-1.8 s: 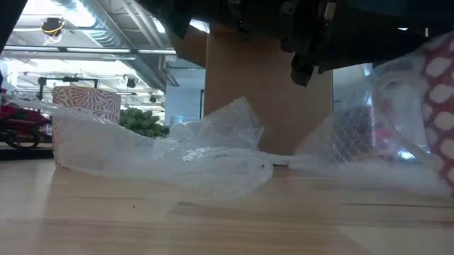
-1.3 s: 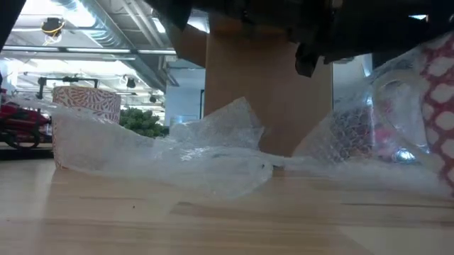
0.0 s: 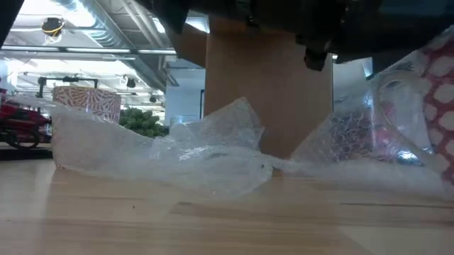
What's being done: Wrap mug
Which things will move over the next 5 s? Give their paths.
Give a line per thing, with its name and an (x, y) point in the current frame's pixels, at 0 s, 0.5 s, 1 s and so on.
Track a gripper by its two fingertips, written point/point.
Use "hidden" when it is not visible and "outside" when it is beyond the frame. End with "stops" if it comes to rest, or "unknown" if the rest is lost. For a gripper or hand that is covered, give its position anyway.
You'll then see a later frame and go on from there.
clear bubble wrap sheet: (399, 128) (401, 128) (401, 128) (401, 128) (401, 128) (401, 127) (397, 124) (393, 121) (389, 118) (388, 107) (386, 95)

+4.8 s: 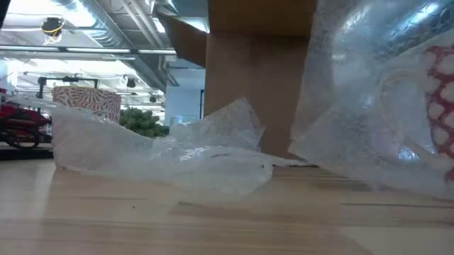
clear bubble wrap sheet: (386, 95) (386, 95) (391, 100) (396, 105) (402, 110) (403, 115) stops
black robot gripper: outside (277, 23)/(282, 11) (334, 19)/(339, 8) (390, 15)/(396, 5) (447, 11)/(453, 2) (451, 41)/(453, 29) (452, 47)/(453, 35) stops

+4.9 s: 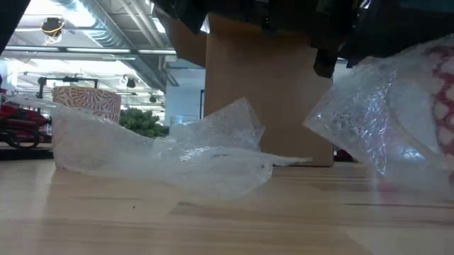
black robot gripper: (452, 48)/(453, 36) (450, 46)/(453, 34) (451, 51)/(453, 38) (452, 55)/(453, 43) (452, 55)/(453, 43) (452, 55)/(453, 43) (449, 35)/(453, 27) (443, 2)/(452, 0) (450, 48)/(453, 37) (451, 57)/(453, 44) (451, 57)/(453, 44)

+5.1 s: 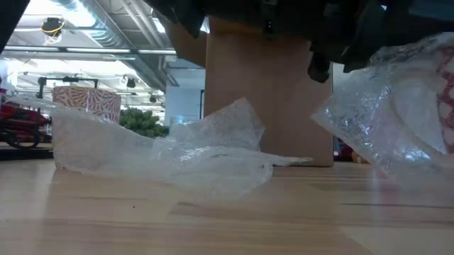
black robot gripper: (451, 57)/(453, 44) (452, 58)/(453, 45) (451, 57)/(453, 44) (450, 57)/(453, 44) (450, 57)/(453, 45) (450, 57)/(453, 45) (449, 54)/(453, 42) (447, 42)/(453, 30) (450, 45)/(453, 33) stops

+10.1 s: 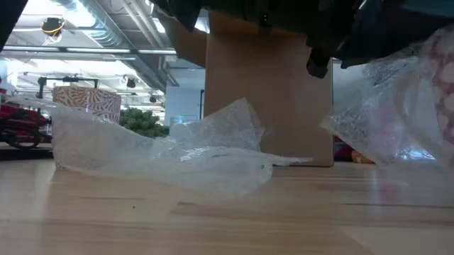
red and white lattice mug: (447, 110) (447, 110) (448, 110) (445, 112) (441, 115) (439, 114) (439, 111) (433, 113) stops
clear bubble wrap sheet: (411, 110) (411, 110) (411, 110) (409, 111) (408, 110) (410, 104) (408, 100) (397, 110) (397, 111) (399, 111) (401, 111)
black robot gripper: (448, 49)/(453, 36) (448, 48)/(453, 35) (449, 48)/(453, 35) (397, 48)/(406, 35) (337, 82)/(344, 67) (356, 92)/(361, 78) (346, 37)/(354, 25) (281, 11)/(287, 2) (349, 61)/(365, 39) (344, 67)/(365, 38) (352, 61)/(381, 34)

